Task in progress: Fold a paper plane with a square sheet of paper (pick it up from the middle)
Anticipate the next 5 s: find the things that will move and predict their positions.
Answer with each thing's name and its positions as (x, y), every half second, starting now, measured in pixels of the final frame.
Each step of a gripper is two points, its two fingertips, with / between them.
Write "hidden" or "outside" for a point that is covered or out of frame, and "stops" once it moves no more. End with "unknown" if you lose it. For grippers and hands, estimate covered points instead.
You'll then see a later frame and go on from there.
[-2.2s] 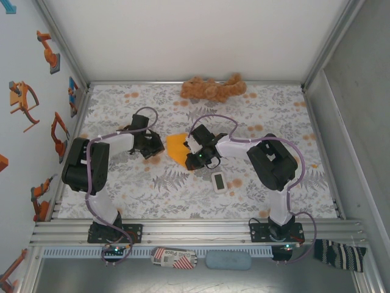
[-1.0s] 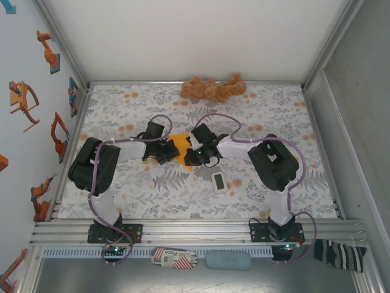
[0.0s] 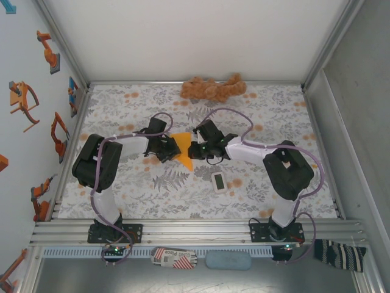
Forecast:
orange sheet of paper: (181, 148) (181, 148) (181, 148) (181, 148) (181, 148) (182, 148) (179, 147) (177, 145) (175, 143) stops
robot's left gripper: (180, 155)/(180, 154) (181, 154)/(182, 153) (170, 152)/(174, 147) (173, 155)/(176, 152) (175, 153)/(177, 151) (175, 151)/(177, 149) (174, 150)/(175, 150) (172, 145)/(172, 145) (171, 142)/(172, 141) stops
robot's right gripper: (189, 154)/(189, 154) (189, 155)/(189, 155) (190, 155)/(190, 155) (190, 155)/(190, 155) (190, 155)/(190, 155) (190, 155)/(190, 155) (190, 152)/(192, 152) (184, 148)/(196, 144) (182, 154)/(188, 150) (180, 156)/(185, 151) (181, 154)/(184, 152)

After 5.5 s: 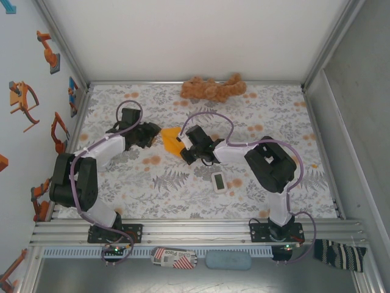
robot's left gripper: (156, 138)/(160, 132) (166, 147)/(168, 143) (168, 147)/(171, 142) (170, 147)/(175, 142) (171, 149)/(176, 144) stops

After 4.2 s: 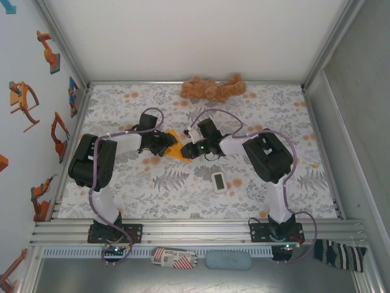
orange sheet of paper: (174, 146) (174, 146) (173, 148) (174, 150) (177, 152) stops
robot's left gripper: (170, 151)/(176, 145) (170, 151)/(176, 145) (170, 150)/(177, 144) (165, 145)/(174, 138) (172, 150)/(176, 147) (181, 151)/(182, 150) stops
robot's right gripper: (180, 153)/(182, 153) (180, 154)/(181, 153) (181, 154)/(181, 154) (181, 157)/(182, 157) (185, 160)/(185, 160) (186, 160)/(186, 160) (187, 161)/(187, 161) (186, 161)/(187, 161) (189, 165)/(191, 165) stops

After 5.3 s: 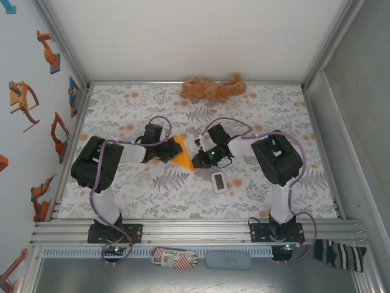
robot's right gripper: (191, 167)/(192, 167) (191, 167)/(192, 167) (191, 167)/(192, 167) (191, 160)/(194, 160) (186, 154)/(192, 154) (187, 158)/(193, 157) stops

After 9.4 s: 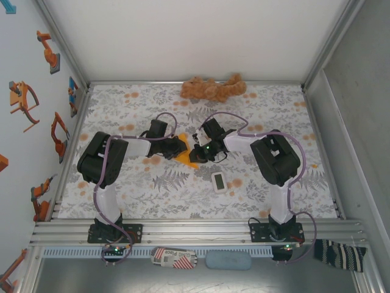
robot's right gripper: (189, 162)/(189, 162) (189, 163)/(190, 163) (191, 166)/(191, 166) (193, 168)/(193, 168) (194, 169)/(195, 169) (195, 171)/(196, 171) (190, 157)/(190, 157) (190, 163)/(191, 163) stops

